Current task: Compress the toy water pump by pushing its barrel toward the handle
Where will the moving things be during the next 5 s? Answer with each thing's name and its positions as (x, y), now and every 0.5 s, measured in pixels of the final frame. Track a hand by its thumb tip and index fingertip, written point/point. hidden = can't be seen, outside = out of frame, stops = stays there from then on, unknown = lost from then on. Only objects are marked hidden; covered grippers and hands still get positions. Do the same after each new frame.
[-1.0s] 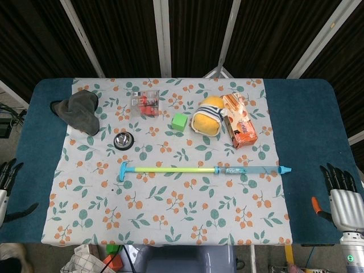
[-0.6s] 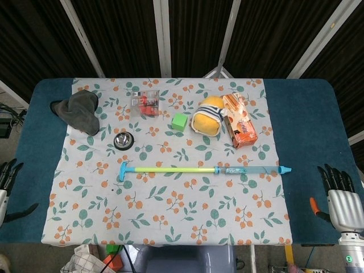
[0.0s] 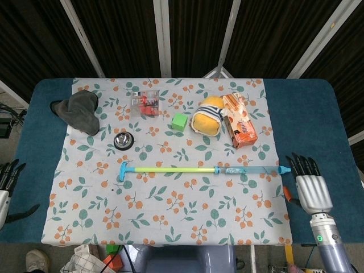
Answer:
left robot hand: (39, 205)/(25, 164) (39, 204)/(24, 163) (42, 203)/(30, 163) (43, 203)/(30, 163) (43, 203)/(30, 163) (55, 199)/(46, 158) (91, 185)/(92, 157) (118, 174)/(121, 154) (128, 173)/(131, 155) (130, 173)/(133, 155) (131, 173)/(134, 156)
right robot hand: (284, 187)/(286, 156) (270, 179)/(267, 158) (270, 179)/(269, 157) (279, 178)/(276, 159) (279, 178)/(278, 160) (277, 178)/(275, 161) (277, 179)/(274, 162) stops

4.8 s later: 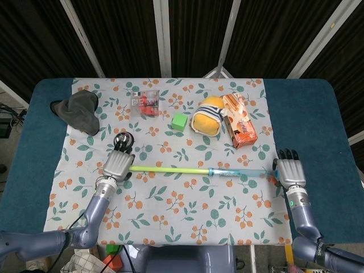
blue and green toy water pump: (200, 171) (200, 172) (199, 172) (197, 173) (191, 175) (189, 176) (189, 178) (189, 179) (190, 182) (191, 186) (191, 187)
left robot hand: (131, 173)/(134, 156) (132, 173)/(135, 157) (133, 174)/(136, 158) (136, 176)/(139, 159) (138, 177)/(140, 161) (142, 178)/(144, 162) (147, 180)/(149, 163) (151, 181)/(152, 164) (148, 187)/(151, 164) (129, 187)/(131, 158) (84, 199)/(80, 160)
right robot hand: (276, 180)/(274, 164) (275, 180)/(272, 164) (272, 180)/(270, 163) (268, 180)/(267, 163) (254, 183)/(251, 164) (244, 186)/(241, 167) (239, 188)/(236, 169) (236, 189)/(233, 169) (236, 190)/(232, 169) (252, 189)/(248, 158) (289, 191)/(292, 159)

